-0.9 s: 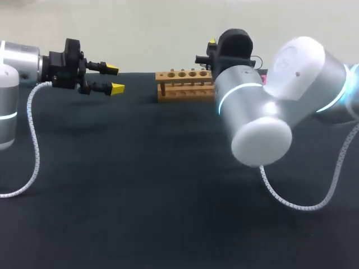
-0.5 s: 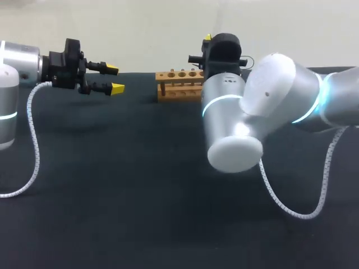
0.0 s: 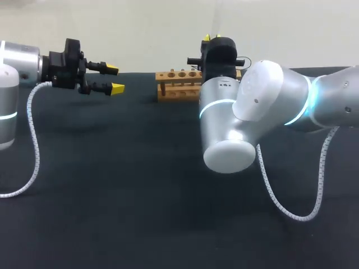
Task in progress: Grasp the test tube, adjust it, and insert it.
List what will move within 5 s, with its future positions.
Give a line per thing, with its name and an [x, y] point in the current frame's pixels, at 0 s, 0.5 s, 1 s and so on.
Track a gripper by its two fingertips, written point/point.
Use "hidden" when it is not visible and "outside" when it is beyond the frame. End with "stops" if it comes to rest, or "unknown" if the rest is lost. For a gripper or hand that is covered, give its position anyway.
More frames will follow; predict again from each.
clear test tube: [214, 31] [220, 32] [223, 36] [224, 38] [223, 38] [222, 39] [221, 40] [219, 44] [217, 48] [216, 54] [214, 60]
robot's right gripper: [209, 39]/[217, 39] [216, 40]/[223, 40] [218, 43]/[225, 43] [219, 45]/[226, 45] [218, 44]/[225, 44] [217, 45]/[224, 45] [214, 45]/[222, 46] [213, 49]/[220, 50] [212, 54]/[219, 55] [212, 59]/[218, 60] [210, 62]/[217, 63]

